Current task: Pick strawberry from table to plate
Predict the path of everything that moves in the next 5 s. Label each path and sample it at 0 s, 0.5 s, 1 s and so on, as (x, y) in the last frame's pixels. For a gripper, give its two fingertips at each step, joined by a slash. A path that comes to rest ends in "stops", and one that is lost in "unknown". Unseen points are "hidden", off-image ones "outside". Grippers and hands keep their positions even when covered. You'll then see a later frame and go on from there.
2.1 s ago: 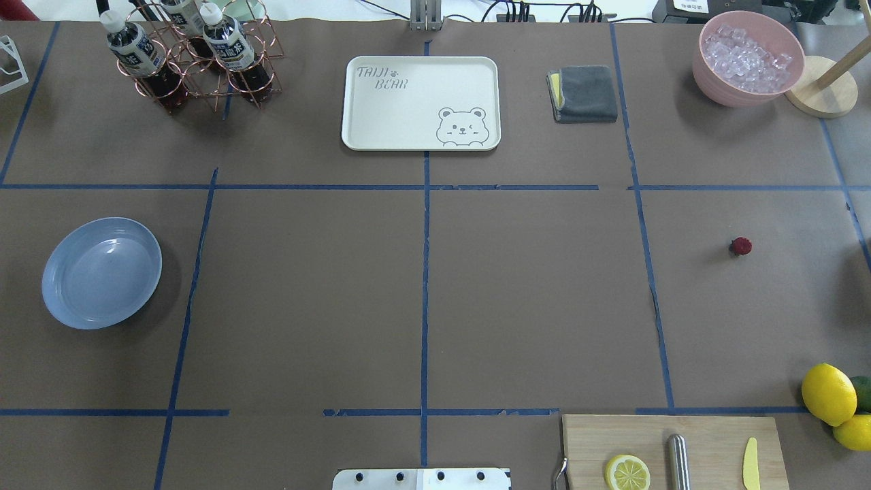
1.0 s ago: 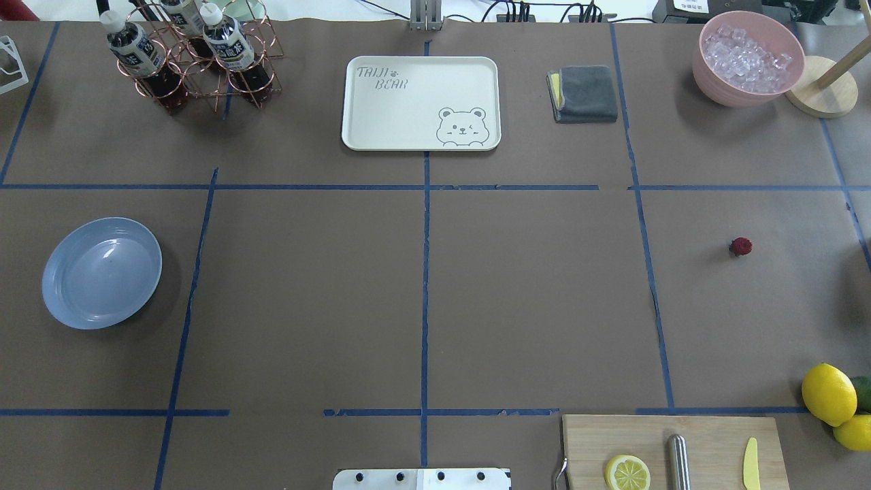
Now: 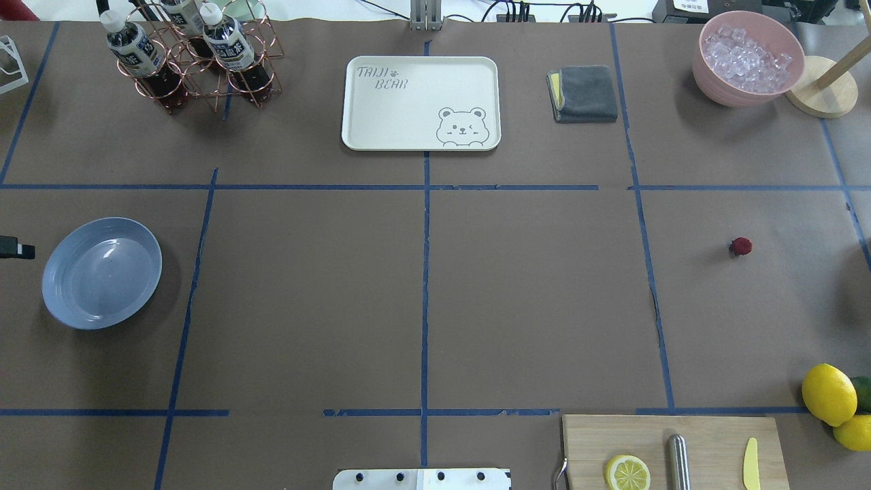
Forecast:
blue plate: (102, 272) (108, 278) (114, 283) (119, 288) (133, 243) (273, 213) (396, 231) (418, 279) (420, 280) stops
robot's left gripper: outside/(32, 253) (30, 277)/(71, 270) (49, 277)/(70, 274) (63, 284)/(66, 284) (77, 246)/(79, 245) (224, 226)/(226, 224) (342, 252)/(344, 251) (364, 295)/(366, 293) (365, 304)/(383, 295) (328, 275)/(374, 252) (287, 230)/(335, 207)
robot's right gripper: outside outside outside outside outside (854, 159)/outside (792, 164)/(840, 168) (782, 172)/(830, 176) (776, 176)/(824, 180) (760, 200)/(810, 201) (733, 235)/(780, 233)

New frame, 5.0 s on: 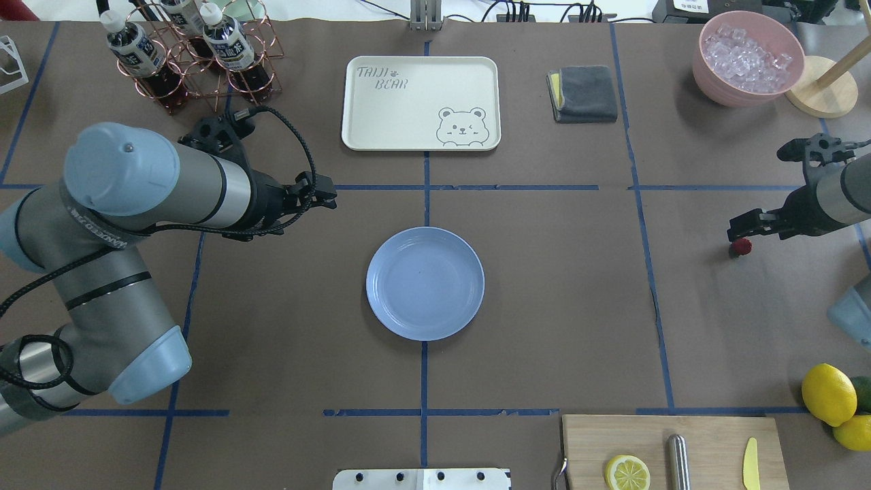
red strawberry: (740, 246) (740, 246) (723, 232) (695, 208) (657, 190) (505, 233) (459, 253) (422, 269) (410, 271) (388, 270) (388, 270)
robot's left gripper: (283, 228)/(332, 205) (270, 225)/(318, 203) (269, 226)/(317, 203) (265, 227)/(313, 205) (206, 199)/(258, 183) (89, 156)/(147, 154) outside/(57, 136) outside/(39, 132) outside/(38, 133) outside/(36, 135) outside/(8, 134)
robot's right gripper: (730, 237)/(777, 235) (719, 247)/(765, 246) (723, 248)/(749, 247) (727, 231)/(744, 231) (640, 189)/(658, 190) (490, 233)/(509, 235) (430, 266)/(448, 268) (414, 268)/(432, 269) (402, 269)/(437, 271) (413, 245)/(467, 250) (524, 196)/(582, 193)

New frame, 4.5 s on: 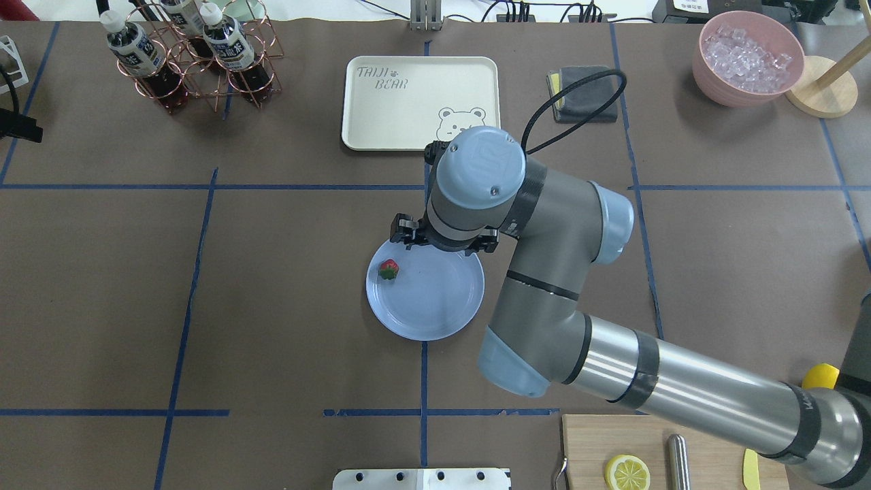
robot's left gripper: outside/(36, 135) outside/(10, 134) outside outside outside outside outside stops
robot's right gripper: (411, 247)/(465, 252) (520, 197)/(578, 195) (694, 160)/(750, 148) (866, 161)/outside outside outside outside stops

